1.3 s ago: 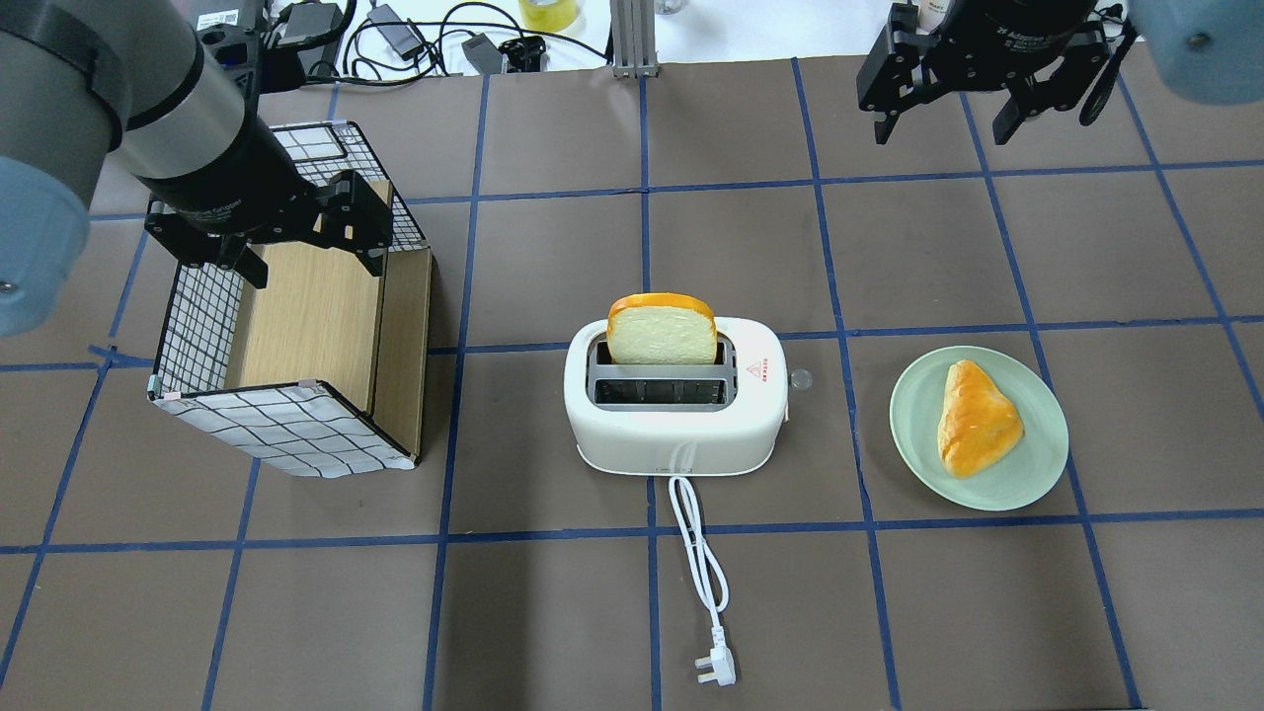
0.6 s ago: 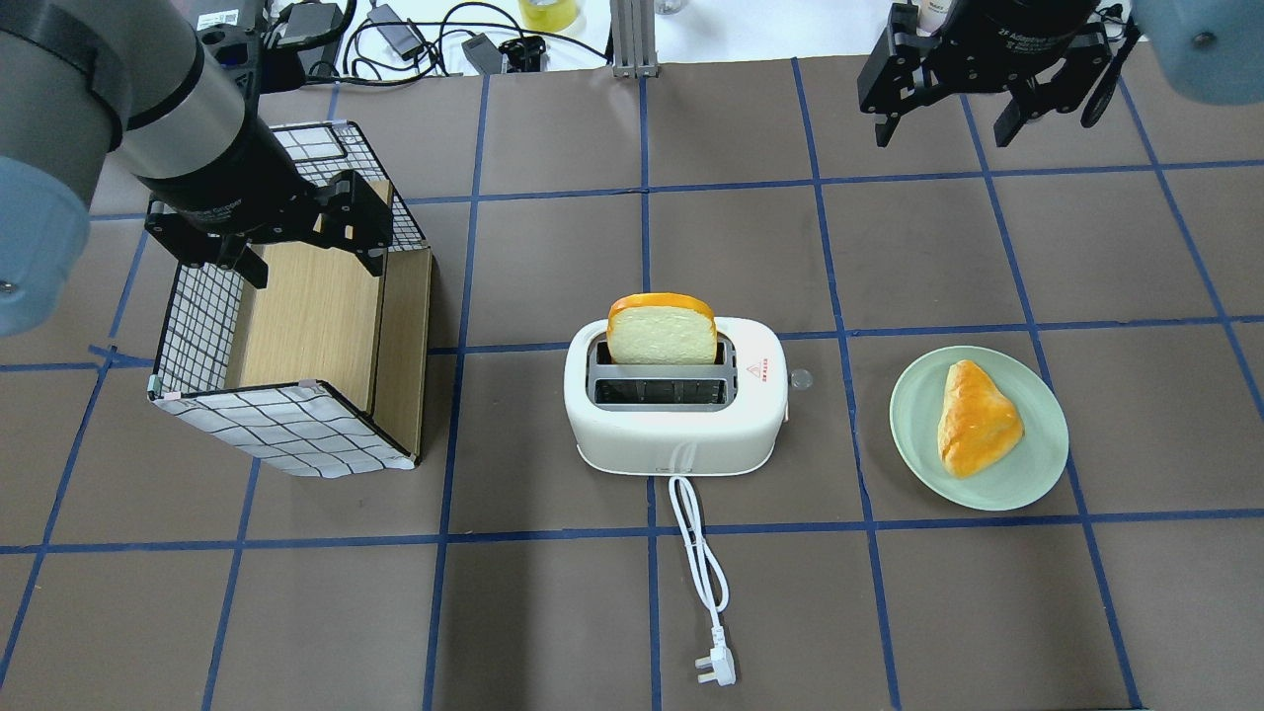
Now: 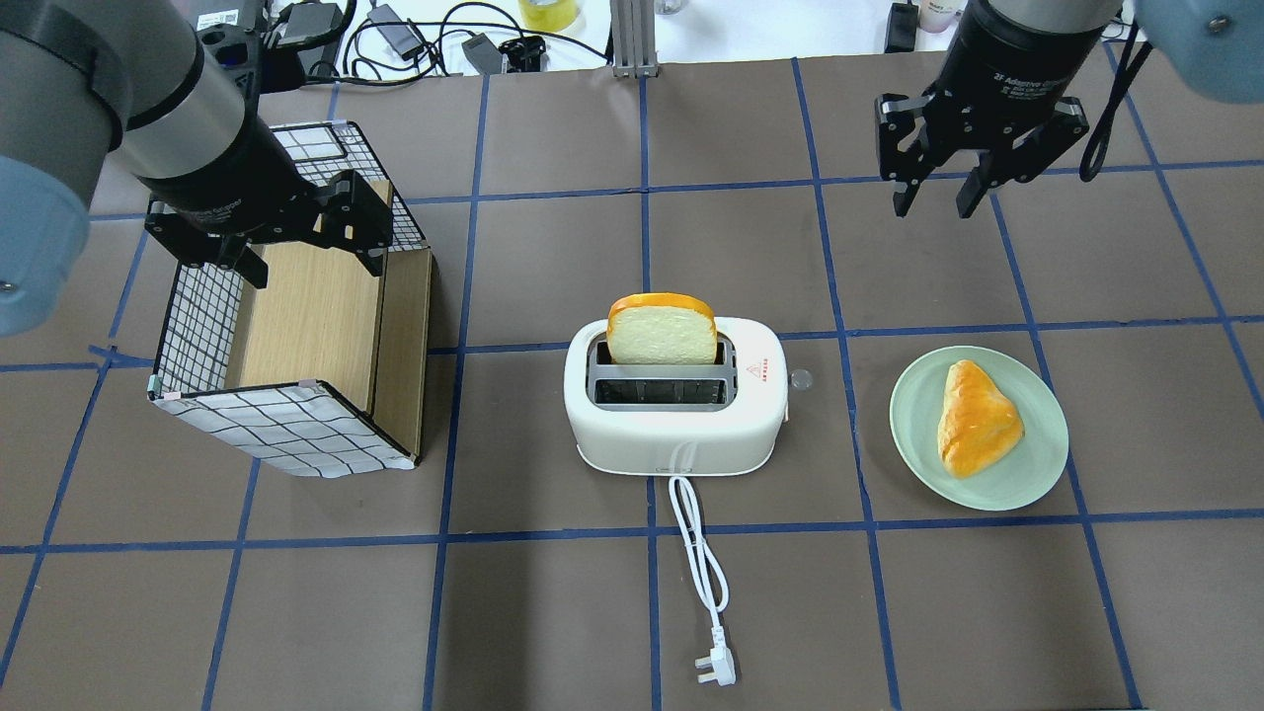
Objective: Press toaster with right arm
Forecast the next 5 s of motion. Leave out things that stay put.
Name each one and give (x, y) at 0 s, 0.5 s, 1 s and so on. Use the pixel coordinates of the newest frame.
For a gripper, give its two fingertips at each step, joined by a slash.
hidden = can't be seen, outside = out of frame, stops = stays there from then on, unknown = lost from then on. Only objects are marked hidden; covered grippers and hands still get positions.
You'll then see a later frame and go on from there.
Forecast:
bread slice: (662, 334) (662, 334) (662, 334) (662, 334) (662, 334) (662, 334) (662, 337) (664, 345) (666, 353) stops
robot's right gripper: (896, 206)/(965, 208) (883, 244)/(884, 244) (875, 263)/(875, 263) (842, 312)/(842, 312) (815, 348)/(815, 348) (806, 364)/(806, 364) (803, 371)/(803, 371) (803, 373)/(803, 373) (802, 380)/(803, 380) (800, 387)/(801, 387) (799, 392)/(799, 393)

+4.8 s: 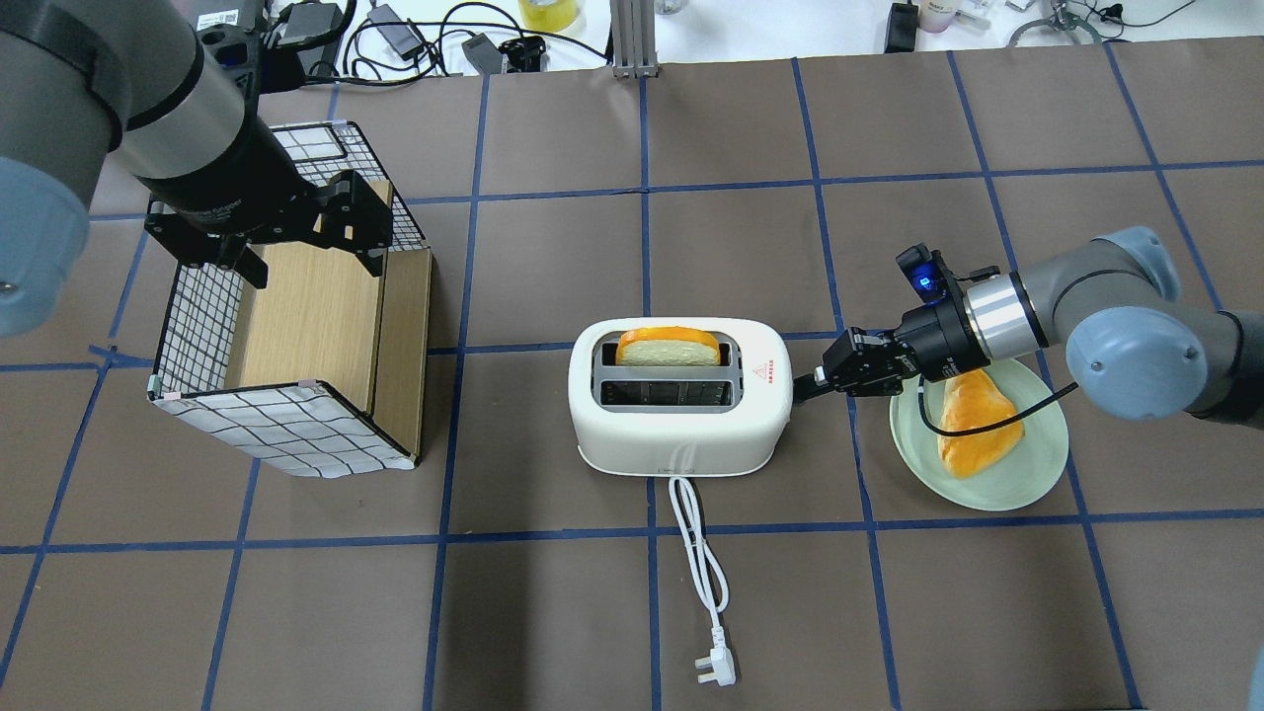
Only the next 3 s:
bread slice: (668, 363) (665, 353) (662, 342) (660, 334) stops
robot's right gripper: (800, 388)/(800, 388) (797, 398)/(797, 398) (806, 379)/(806, 380) (841, 334)/(841, 334) (916, 240)/(917, 240) (939, 215)/(939, 216) (913, 192)/(916, 192)

